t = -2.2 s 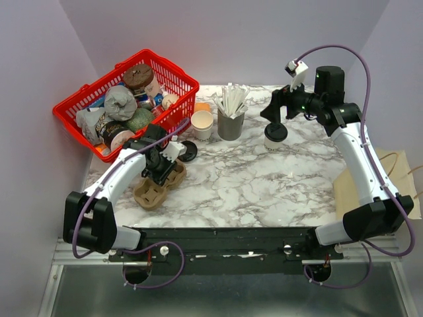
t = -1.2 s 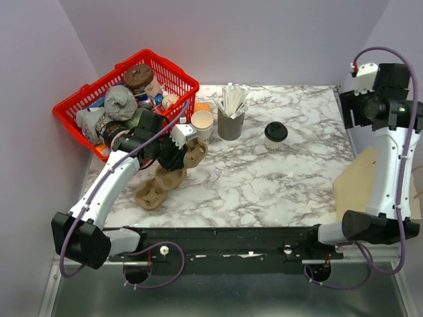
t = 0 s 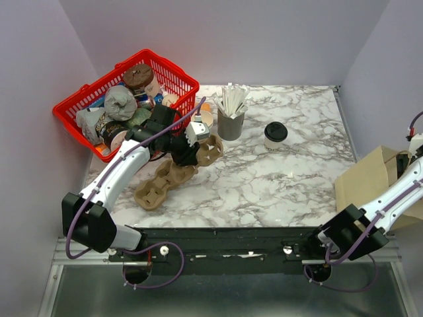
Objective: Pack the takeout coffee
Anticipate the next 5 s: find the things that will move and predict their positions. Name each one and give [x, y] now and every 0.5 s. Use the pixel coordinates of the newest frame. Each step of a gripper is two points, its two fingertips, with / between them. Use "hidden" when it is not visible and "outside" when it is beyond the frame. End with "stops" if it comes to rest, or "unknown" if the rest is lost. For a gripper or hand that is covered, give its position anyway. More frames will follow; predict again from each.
brown pulp cup carrier: [197, 159] [196, 158] [198, 151] [201, 150] [204, 148] [205, 148] [207, 149] stops
tan paper bag with handles: [379, 188] [374, 182] [358, 175] [348, 168] [329, 159] [322, 160] [319, 156] [317, 152] [317, 149] [317, 148] [311, 151]
robot's left gripper: [195, 157]/[198, 163] [195, 156]/[197, 162] [197, 149]/[199, 155] [199, 148]/[201, 155] [202, 148]/[204, 154] [203, 146]/[206, 153] [206, 149]/[208, 155] stops
robot's right gripper: [404, 192]/[422, 193] [418, 184]/outside [392, 162]/[392, 162] [375, 152]/[375, 152] [359, 139]/[359, 139] [350, 140]/[350, 140] [340, 140]/[345, 137] [346, 130]/[356, 122] [345, 129]/[356, 118] [340, 121]/[347, 112] [339, 124]/[339, 124]

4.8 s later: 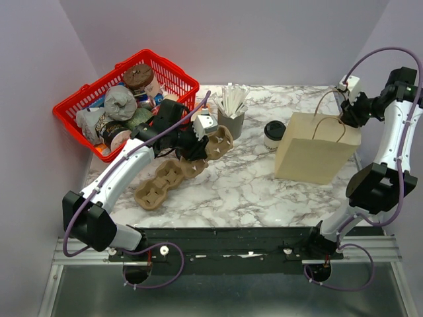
brown pulp cup carrier: [207, 152] [205, 153] [200, 151] [197, 139] [206, 131] [228, 128] [246, 135] [246, 134] [249, 141] [247, 159] [243, 165]
tan paper bag with handles: [317, 148] [302, 155] [276, 160] [247, 161] [239, 156] [240, 157] [243, 155] [244, 153] [243, 153] [246, 158] [244, 162]
robot's left gripper: [205, 150]/[207, 156] [203, 151]/[206, 158] [199, 154]/[201, 161] [188, 135]/[192, 144] [194, 126]/[198, 136] [222, 125]/[225, 136] [242, 133]/[242, 144] [241, 128]/[242, 139] [246, 136]/[246, 146] [242, 156]/[240, 165] [243, 155]/[242, 164]
robot's right gripper: [339, 121]/[342, 118] [334, 133]/[334, 133] [300, 141]/[300, 141] [270, 140]/[270, 140] [262, 134]/[262, 134] [262, 139]/[262, 139] [263, 139]/[263, 139] [263, 139]/[263, 139] [264, 139]/[264, 139] [265, 140]/[265, 140] [261, 147]/[261, 147]

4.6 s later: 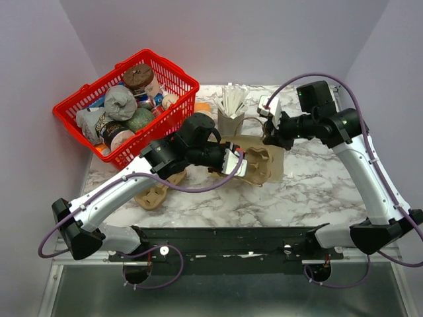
brown pulp cup carrier: [246, 163] [243, 165] [240, 168] [238, 169] hidden hidden hidden hidden hidden hidden [230, 185]
tan paper bag with handles: [247, 160] [244, 162] [241, 165] [239, 167] [238, 167] [237, 168] [236, 171] [235, 175] stops
robot's left gripper: [242, 158]/[240, 167] [242, 154]/[240, 163] [236, 159]/[233, 167] [237, 157]/[234, 165] [233, 160]/[229, 167] [232, 162]/[228, 170] [233, 166]/[229, 173] [233, 168]/[230, 174] [236, 166]/[232, 173] [233, 162]/[227, 178] [231, 161]/[227, 184]
robot's right gripper: [264, 142]/[264, 142] [261, 148]/[261, 148] [260, 151]/[260, 151] [260, 152]/[260, 152] [261, 154]/[261, 154] [260, 154]/[260, 154] [257, 163]/[257, 163] [257, 171]/[257, 171] [257, 171]/[257, 171] [257, 168]/[257, 168] [254, 163]/[254, 163]

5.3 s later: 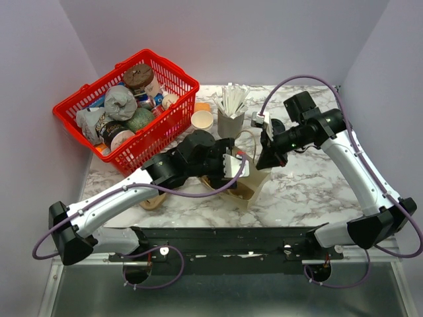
tan paper bag with handles: [235, 178] [231, 175] [228, 173] [230, 171] [233, 167] [235, 150] [238, 134] [239, 133] [239, 141] [224, 156] [220, 160]
robot's left gripper: [233, 151]/[234, 178] [236, 140]/[238, 167] [198, 127]/[206, 156] [210, 130]/[214, 158] [227, 143]/[227, 143] [225, 108]/[225, 108] [230, 104]/[230, 104] [231, 109]/[231, 109] [226, 104]/[231, 126] [207, 117]/[218, 144] [209, 134]/[215, 159]
robot's right gripper: [257, 167]/[257, 167] [256, 168]/[256, 168] [255, 160]/[258, 149] [248, 138]/[253, 125] [245, 117]/[245, 117] [258, 81]/[258, 81] [258, 67]/[258, 67] [256, 70]/[256, 70] [246, 84]/[253, 71] [241, 109]/[254, 87] [240, 130]/[246, 113]

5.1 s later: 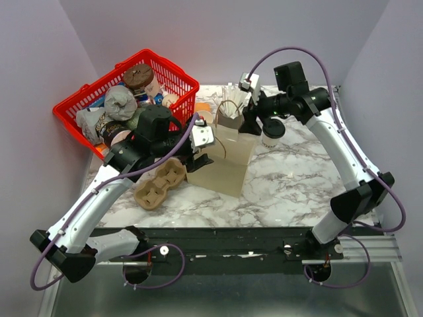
brown pulp cup carrier: hidden hidden hidden hidden hidden hidden hidden hidden [225, 161] [226, 183] [225, 193]
tan paper bag with handles: [220, 160] [221, 160] [225, 147] [226, 151] [221, 166] [219, 166] [219, 165] [220, 163] [227, 158] [231, 178] [228, 185]
robot's left gripper: [209, 136]/[214, 160] [215, 154]/[215, 154] [215, 134]/[215, 134] [215, 125]/[216, 132] [204, 135]/[209, 164] [193, 115]/[206, 143] [166, 112]/[184, 136] [158, 114]/[178, 137] [161, 114]/[181, 135] [167, 114]/[185, 135] [172, 114]/[188, 135]
robot's right gripper: [238, 131]/[244, 116] [237, 129]/[237, 129] [245, 110]/[245, 110] [247, 107]/[248, 103] [244, 125]/[252, 103] [235, 125]/[240, 106] [240, 144]/[242, 131] [237, 139]/[237, 139] [245, 141]/[245, 141] [244, 166]/[244, 166] [236, 161]/[236, 161]

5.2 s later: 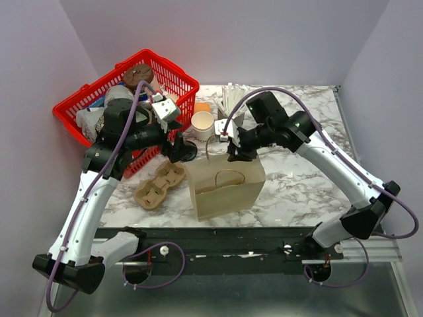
brown pulp cup carrier: [224, 195] [224, 195] [224, 195] hidden hidden hidden hidden hidden hidden hidden [217, 180]
tan paper bag with handles: [225, 186] [225, 184] [225, 182] [224, 182] [222, 182] [220, 181] [218, 181] [218, 181] [218, 181] [219, 179] [218, 173]
white coffee cup with black lid: hidden [273, 133] [273, 133] [273, 133] [273, 133] [273, 133] [273, 133] [274, 133] [274, 133] [275, 119] [269, 108]
robot's left gripper: [183, 125]/[196, 146] [197, 134]/[206, 150] [206, 143]/[211, 155] [210, 151]/[210, 152] [204, 159]/[204, 159] [204, 159]/[204, 159] [204, 159]/[204, 159] [204, 159]/[204, 159] [204, 159]/[204, 159] [203, 157]/[203, 157] [202, 147]/[202, 147]
robot's right gripper: [228, 160]/[227, 153] [233, 141]/[235, 119] [258, 108]/[273, 94] [264, 112]/[281, 103] [264, 122]/[282, 115] [264, 125]/[282, 118] [264, 129]/[282, 122] [266, 129]/[281, 123] [266, 129]/[281, 123] [271, 116]/[286, 107] [275, 115]/[288, 97]

